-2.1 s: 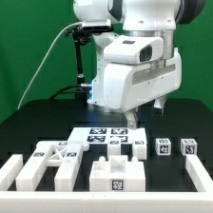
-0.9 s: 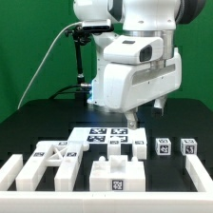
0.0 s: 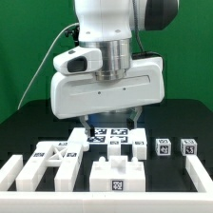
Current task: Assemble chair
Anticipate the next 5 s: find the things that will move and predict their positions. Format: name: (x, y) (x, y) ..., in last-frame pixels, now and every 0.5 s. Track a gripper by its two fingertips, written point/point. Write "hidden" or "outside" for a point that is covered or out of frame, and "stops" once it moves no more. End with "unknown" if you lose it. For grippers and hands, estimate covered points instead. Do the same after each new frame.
white chair seat: (117, 175) (117, 175) (117, 175) (120, 175) (127, 173) (127, 173) (139, 176) (161, 179) (171, 183) (173, 184) (173, 184)
gripper: (94, 135)/(127, 129) (88, 150)/(123, 146) (84, 168)/(118, 164) (88, 175)/(113, 172) (100, 174)/(101, 174) (100, 174)/(101, 174) (113, 176)/(114, 176) (134, 181)/(135, 181) (143, 186)/(145, 186) (140, 186)/(147, 186) (126, 187)/(161, 185)

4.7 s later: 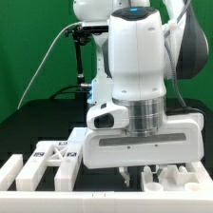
gripper: (134, 187)/(153, 185) (125, 187)/(162, 185) (125, 183)/(162, 181) (129, 153)/(163, 151) (127, 147)/(159, 145) (124, 140)/(155, 139) (129, 144)/(158, 143) (128, 146)/(157, 145) (131, 149)/(154, 148) (136, 149)/(149, 148) (136, 147)/(149, 147)

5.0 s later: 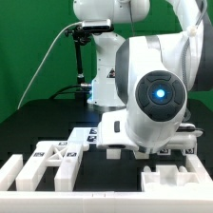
white chair leg: (141, 148) (155, 134) (167, 124) (174, 125) (185, 131) (195, 140) (195, 156) (196, 164) (197, 168) (196, 169) (196, 170)
gripper: (136, 147)/(149, 147) (153, 126)/(167, 125) (161, 118)/(176, 116) (169, 113)/(185, 112) (189, 113)/(207, 110) (184, 122)/(202, 120) (185, 141)/(202, 139) (188, 147)/(204, 144) (187, 150)/(203, 148) (185, 151)/(204, 148) (176, 152)/(211, 147)

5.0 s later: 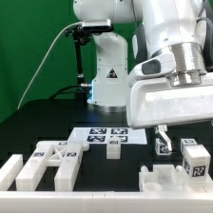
white chair leg: (196, 170) (196, 170) (196, 170) (196, 170) (197, 170) (195, 168) (192, 166) (194, 166) (196, 166) stops
gripper: (176, 152)/(211, 147) (181, 150)/outside (179, 157)/outside (186, 157)/outside (188, 156)/(208, 154) (187, 152)/(203, 153) (190, 152)/(203, 154) (179, 155)/outside (183, 156)/outside (190, 154)/(209, 153) (186, 154)/(204, 155)

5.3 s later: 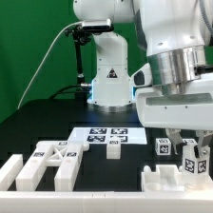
gripper: (185, 154)/(198, 156) (178, 154)/(209, 155) (179, 156)/outside (183, 159)/outside (188, 158)/(206, 156) (182, 157)/(199, 158) (180, 156)/(204, 158) (179, 156)/outside (181, 161)/outside (188, 159)/(205, 157) (190, 157)/(206, 160)

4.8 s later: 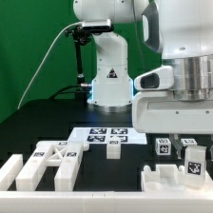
gripper: (188, 158)/(206, 159) (190, 157)/(206, 159) (181, 157)/outside (181, 163)/outside (189, 160)/(205, 157) (186, 159)/(204, 160) (185, 158)/(198, 162) (180, 157)/(207, 164) (176, 160)/outside (185, 162)/outside (189, 161)/(207, 163)

